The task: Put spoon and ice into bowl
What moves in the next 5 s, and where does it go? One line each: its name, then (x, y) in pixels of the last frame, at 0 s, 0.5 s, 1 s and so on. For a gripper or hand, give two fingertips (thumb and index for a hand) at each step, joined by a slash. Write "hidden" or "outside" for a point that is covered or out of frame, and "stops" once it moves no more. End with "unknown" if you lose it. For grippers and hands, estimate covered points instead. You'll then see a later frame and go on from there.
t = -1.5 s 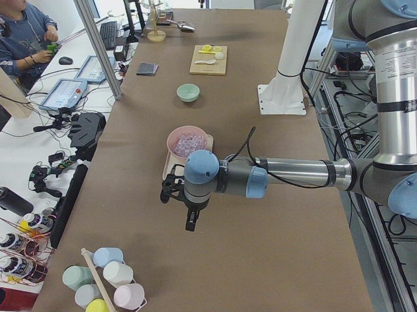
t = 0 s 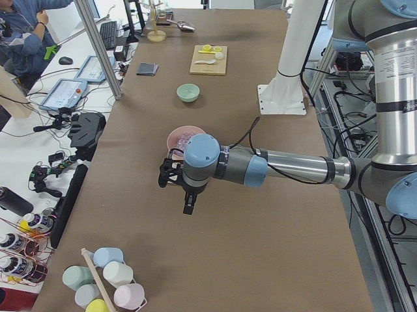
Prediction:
white spoon: (206, 62) (206, 62) (206, 62) (206, 62) (206, 62) (206, 62) (206, 62) (205, 62) (203, 62) (197, 61) (191, 65)
hand on the left: (43, 11)/(46, 13) (36, 0)/(40, 2) outside outside outside (68, 39)/(77, 45) (65, 43)/(72, 49) (61, 49)/(66, 54) (58, 54)/(61, 58) (59, 54)/(63, 59) (60, 54)/(64, 59)
hand on the right: outside outside outside outside outside (22, 21)/(16, 21) (31, 27)/(27, 29) (44, 35)/(44, 40) (53, 41)/(57, 48) stops
robot's left gripper: (188, 209)/(193, 186) (189, 211)/(194, 187) (187, 206)/(191, 183) (178, 185)/(181, 164) (174, 171)/(177, 152) (174, 161)/(176, 143) (172, 159)/(175, 141) (171, 159)/(173, 141) (170, 151)/(172, 135) (176, 143)/(178, 128) (182, 140)/(185, 126)
robot's right gripper: (205, 8)/(203, 3) (206, 8)/(203, 4) (204, 11)/(202, 7) (200, 26)/(200, 21) (202, 47)/(202, 42) (202, 60)/(202, 55) (202, 62)/(203, 58) (203, 61)/(203, 60) (201, 60)/(201, 58) (194, 60)/(195, 59) (189, 64)/(190, 63)

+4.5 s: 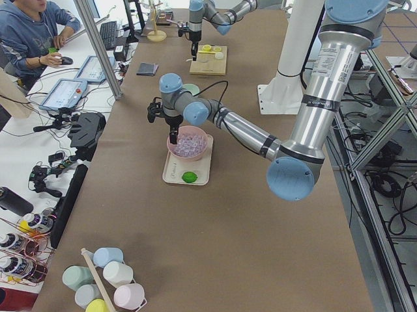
white spoon: (198, 60) (192, 64) (186, 69) (181, 76) (181, 81) (184, 85) (186, 89) stops
robot's left gripper: (175, 144)/(177, 129) (182, 141)/(184, 126) (185, 140)/(187, 126) (190, 140)/(191, 126) (195, 144)/(196, 130) (197, 147)/(198, 134) (199, 149)/(199, 136) (198, 149)/(198, 138) (198, 146)/(198, 143) (198, 143)/(198, 143) (198, 145)/(198, 138)
robot's right gripper: (195, 60)/(195, 59) (190, 63)/(191, 62) (186, 70)/(187, 70) (178, 77)/(180, 76) (178, 81)/(180, 80) (175, 80)/(182, 78) (176, 72)/(185, 69) (176, 66)/(185, 64) (178, 60)/(187, 57) stops

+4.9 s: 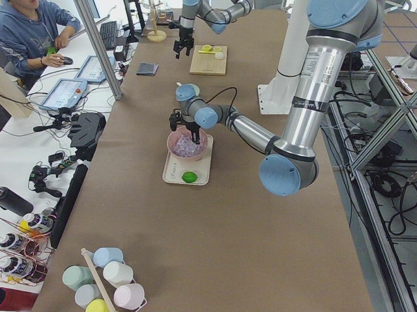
clear ice cube: (195, 147) (195, 147) (195, 147) (195, 147) (195, 147) (195, 147) (195, 147) (194, 144) (193, 135) (192, 108) (191, 96)
robot's left gripper: (198, 144)/(198, 140) (198, 147)/(197, 137) (198, 149)/(196, 139) (198, 149)/(196, 140) (198, 149)/(196, 142) (196, 150)/(194, 142) (195, 150)/(193, 143) (194, 147)/(194, 144) (192, 134)/(191, 130) (192, 104)/(191, 101) (190, 89)/(189, 87)
robot's right gripper: (178, 58)/(187, 55) (178, 57)/(187, 54) (178, 57)/(187, 54) (180, 52)/(189, 49) (182, 37)/(189, 33) (183, 26)/(189, 23) (184, 24)/(190, 21) (184, 23)/(191, 20) (185, 21)/(192, 18) (188, 14)/(193, 10) (191, 10)/(195, 6)

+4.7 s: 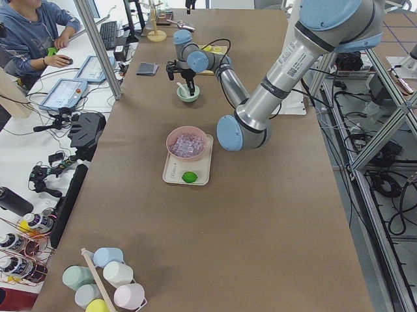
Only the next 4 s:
robot's left gripper: (192, 95)/(191, 92) (188, 88)/(187, 85) (188, 96)/(187, 87) (182, 113)/(185, 101) (165, 145)/(174, 132) (167, 183)/(179, 167) (184, 217)/(193, 196) (188, 225)/(196, 203) (190, 225)/(198, 203)
robot's right gripper: (190, 13)/(194, 8) (192, 9)/(196, 5) (194, 9)/(198, 4) (195, 8)/(199, 4) (199, 8)/(201, 3) (202, 7)/(202, 2) (206, 7)/(206, 1) (209, 7)/(208, 2) (210, 6)/(209, 1)

